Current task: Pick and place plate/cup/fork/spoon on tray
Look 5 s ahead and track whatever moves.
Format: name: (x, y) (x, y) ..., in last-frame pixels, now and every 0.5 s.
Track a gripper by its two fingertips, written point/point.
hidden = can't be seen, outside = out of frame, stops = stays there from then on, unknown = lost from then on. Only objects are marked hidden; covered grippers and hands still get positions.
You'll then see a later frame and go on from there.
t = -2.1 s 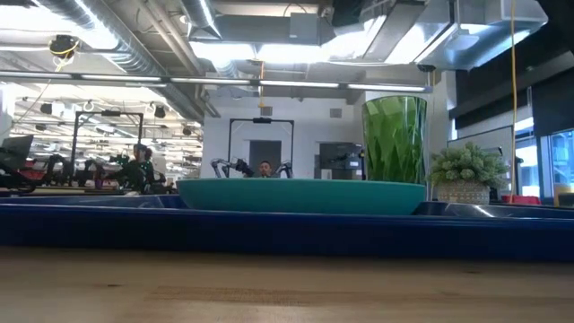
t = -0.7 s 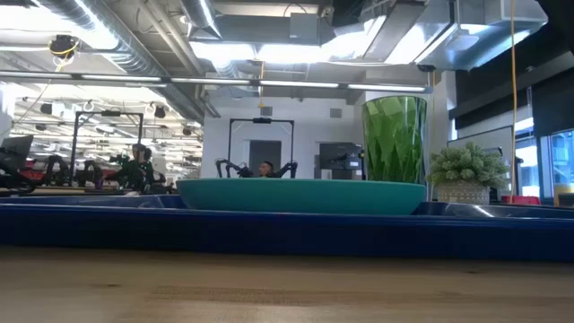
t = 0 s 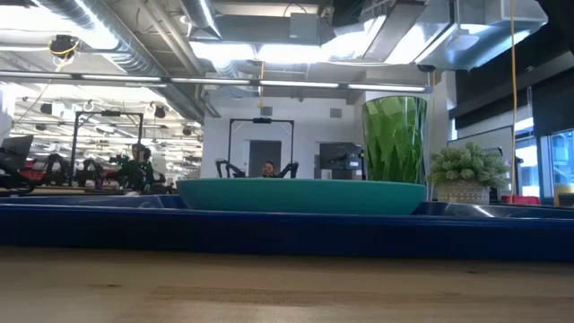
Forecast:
metal fork: hidden hidden hidden (87, 163) (109, 181) (128, 196) (139, 202) (146, 205) (152, 205) (167, 203) (167, 203)
robot's left gripper: outside outside (46, 141)/(47, 141) (132, 176)/(133, 176) (148, 187)/(149, 187) (139, 197)/(139, 197) (132, 207)/(133, 207) (125, 215)/(131, 215) (145, 203)/(152, 202) (163, 154)/(169, 153) (154, 162)/(154, 162)
robot's right gripper: (335, 21)/(334, 25) (341, 10)/(340, 14) stops

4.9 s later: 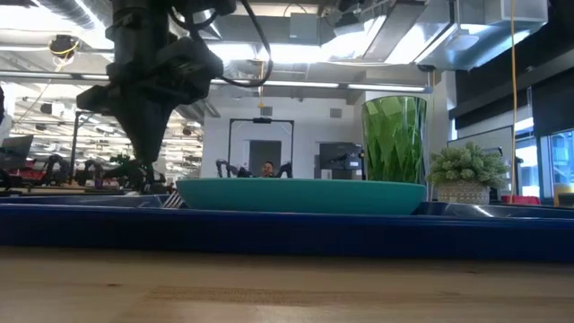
metal fork: (167, 203) (167, 203) (167, 203) (153, 203) stops
robot's left gripper: (151, 162)/(152, 162) (156, 180)/(156, 180) (142, 202)/(142, 202) (136, 217)/(136, 217) (150, 196)/(150, 196) (177, 92)/(177, 92) (163, 55)/(163, 55) (142, 61)/(142, 61) (140, 65)/(140, 65) stops
robot's right gripper: (343, 6)/(341, 10) (342, 6)/(341, 10) (342, 6)/(341, 10) (343, 6)/(341, 10) (343, 5)/(341, 9) outside (315, 75)/(315, 75) (339, 140)/(339, 141) (351, 168)/(351, 168) (359, 181)/(359, 181) (352, 179)/(352, 179)

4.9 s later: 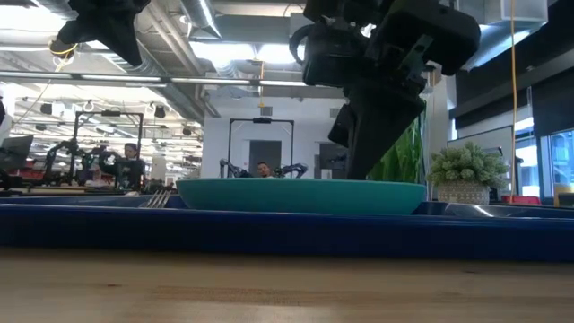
robot's left gripper: (140, 65)/(140, 65) (133, 69)/(133, 69) (133, 69)/(133, 69) (132, 70)/(132, 70) (128, 71)/(128, 71) (128, 71)/(128, 71) (117, 77)/(118, 76) (96, 96)/(104, 97) (130, 133)/(137, 134) (129, 171)/(135, 173) (131, 182)/(137, 183)
robot's right gripper: (357, 174)/(357, 175) (348, 201)/(348, 201) (354, 204)/(353, 204) (353, 199)/(353, 199) (341, 178)/(340, 178) (325, 76)/(325, 76) (323, 24)/(323, 25) (332, 34)/(332, 34) (315, 44)/(315, 44) stops

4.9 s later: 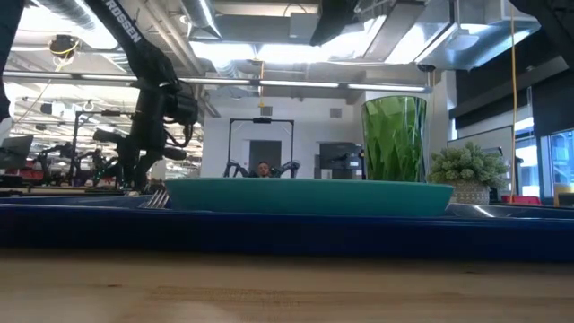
robot's left gripper: (131, 182)/(137, 183) (136, 180)/(142, 182) (133, 180)/(139, 182) (123, 180)/(129, 182) (108, 183)/(115, 186) (111, 195)/(118, 197) (118, 193)/(124, 195) (146, 173)/(151, 175) (138, 177)/(144, 179) (134, 189)/(140, 191) (120, 188)/(126, 191)

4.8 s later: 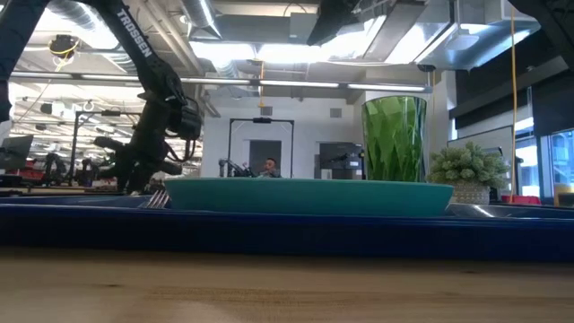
robot's left gripper: (123, 190)/(129, 193) (116, 196)/(122, 199) (113, 196)/(118, 200) (113, 196)/(118, 199) (116, 198)/(116, 198) (123, 202)/(123, 202) (122, 198)/(124, 199) (117, 187)/(121, 189) (118, 194)/(123, 196) (112, 197)/(116, 200) (113, 198)/(114, 199)

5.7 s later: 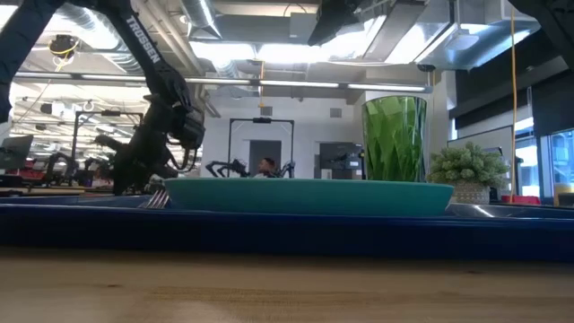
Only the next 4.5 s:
spoon with brown handle: (111, 195) (114, 185) hidden hidden hidden hidden hidden hidden hidden (170, 125)
robot's left gripper: (114, 192)/(114, 192) (126, 173)/(126, 173) (137, 168)/(137, 168) (147, 172)/(147, 172) (141, 181)/(145, 183) (134, 190)/(138, 192) (133, 190)/(137, 193) (128, 203)/(131, 205) (138, 193)/(139, 193) (177, 152)/(177, 152)

